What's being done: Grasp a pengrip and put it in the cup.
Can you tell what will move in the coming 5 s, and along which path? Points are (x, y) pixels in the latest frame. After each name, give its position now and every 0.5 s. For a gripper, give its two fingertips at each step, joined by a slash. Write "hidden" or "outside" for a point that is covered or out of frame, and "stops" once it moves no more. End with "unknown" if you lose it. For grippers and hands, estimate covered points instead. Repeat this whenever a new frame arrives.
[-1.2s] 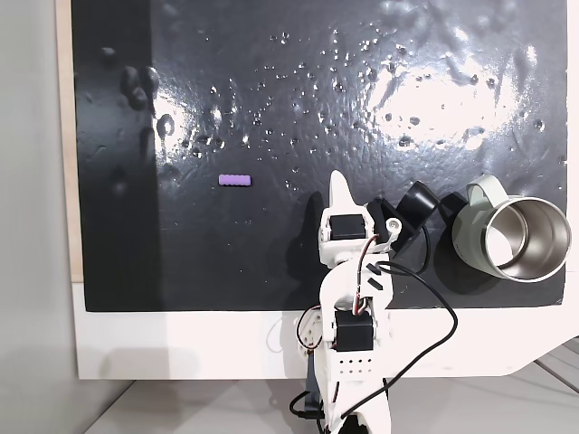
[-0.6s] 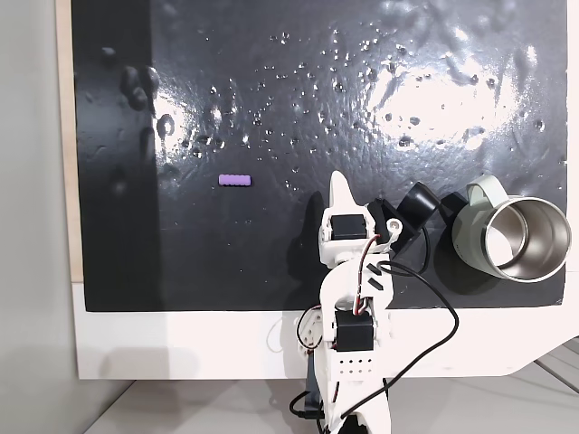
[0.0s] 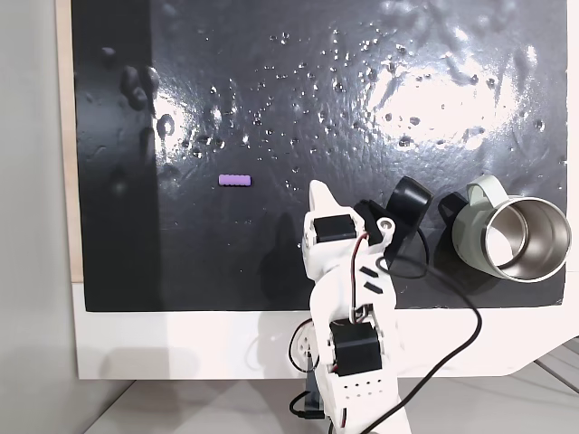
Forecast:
purple pen grip: (234, 180) (234, 180) hidden hidden hidden hidden hidden hidden (395, 153) (491, 202) (538, 244)
gripper: (321, 184)/(321, 183) (270, 166)/(270, 130) (244, 178)/(245, 126) (249, 193)/(254, 148) (240, 192)/(244, 152) (243, 194)/(244, 184) (232, 180)/(232, 179) (249, 144)/(248, 143) (374, 147)/(374, 146) (506, 203)/(507, 202) (554, 256)/(555, 255)

